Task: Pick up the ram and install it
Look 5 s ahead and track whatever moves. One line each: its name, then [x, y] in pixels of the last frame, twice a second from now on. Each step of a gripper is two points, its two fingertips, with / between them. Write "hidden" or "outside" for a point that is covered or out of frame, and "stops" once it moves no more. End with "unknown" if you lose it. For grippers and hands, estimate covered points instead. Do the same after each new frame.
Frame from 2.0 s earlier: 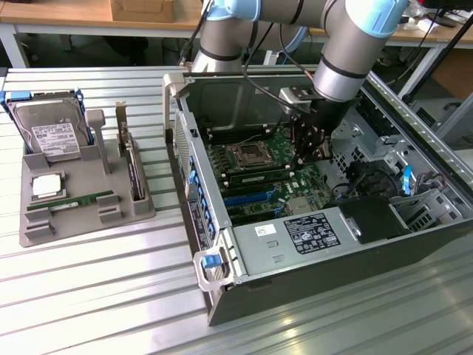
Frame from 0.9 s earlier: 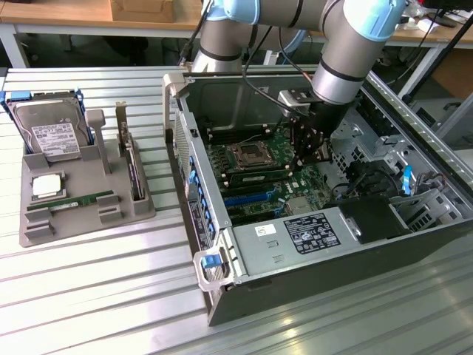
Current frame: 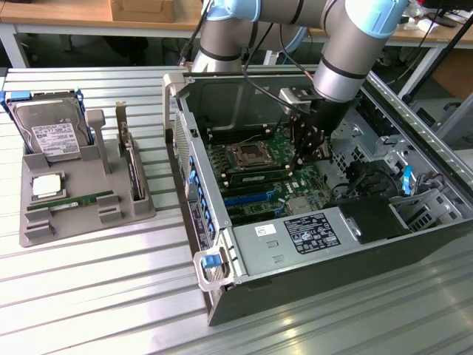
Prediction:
gripper: [295, 167]/[295, 167] [296, 165]/[296, 165] [296, 165]/[296, 165] [291, 166]/[291, 166] [285, 166]/[285, 167] [278, 168]/[278, 168] [268, 169]/[268, 169] [252, 171]/[252, 171] [244, 173]/[244, 173] stops

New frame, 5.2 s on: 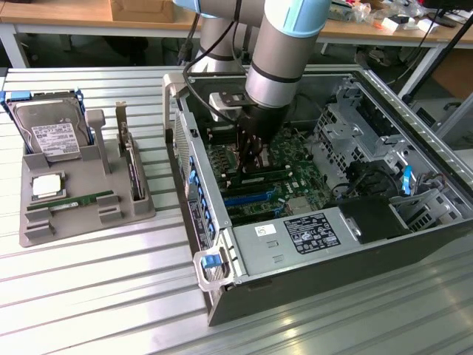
gripper: [242, 176]/[242, 176] [242, 176]/[242, 176] [243, 172]/[243, 173] [251, 171]/[251, 172] [255, 171]/[255, 171] [263, 170]/[263, 170] [276, 168]/[276, 169] [285, 167]/[285, 167] [292, 164]/[293, 165] [299, 156]/[299, 156] [302, 152]/[302, 152]

